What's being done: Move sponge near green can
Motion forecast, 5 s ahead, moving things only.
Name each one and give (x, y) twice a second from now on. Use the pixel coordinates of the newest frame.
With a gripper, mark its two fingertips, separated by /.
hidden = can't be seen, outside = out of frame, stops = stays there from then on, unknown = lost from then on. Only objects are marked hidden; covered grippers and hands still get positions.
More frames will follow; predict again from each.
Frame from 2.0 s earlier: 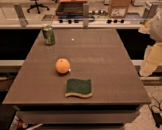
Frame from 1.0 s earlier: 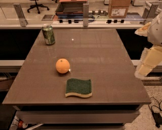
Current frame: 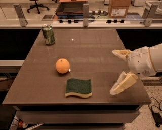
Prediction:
green and yellow sponge: (79, 88) (79, 88) (79, 88) (79, 88) (79, 88) (78, 87) (77, 83) (77, 83) (76, 82) (79, 77) (81, 72)
white robot gripper with cream fingers: (112, 52)/(112, 93) (101, 55)/(100, 95) (89, 59)/(88, 98) (84, 62)/(81, 99) (82, 62)/(80, 98) (81, 66)/(80, 97) (78, 73)/(76, 90) (77, 73)/(76, 89) (76, 73)/(75, 88) (79, 68)/(77, 83) (82, 62)/(79, 77)

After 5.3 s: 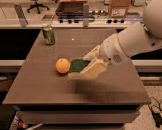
green and yellow sponge: (83, 69) (82, 53) (77, 40) (73, 40) (72, 41) (71, 44) (69, 44) (68, 44) stops
white robot gripper with cream fingers: (83, 58)/(81, 73) (83, 44)/(79, 56) (78, 32)/(74, 43) (73, 32)/(69, 42) (72, 34)/(68, 44) (72, 38)/(68, 47) (70, 38)/(67, 47) (68, 38)/(65, 46) (68, 38)/(65, 46) (68, 38)/(64, 48) (69, 36)/(64, 52)

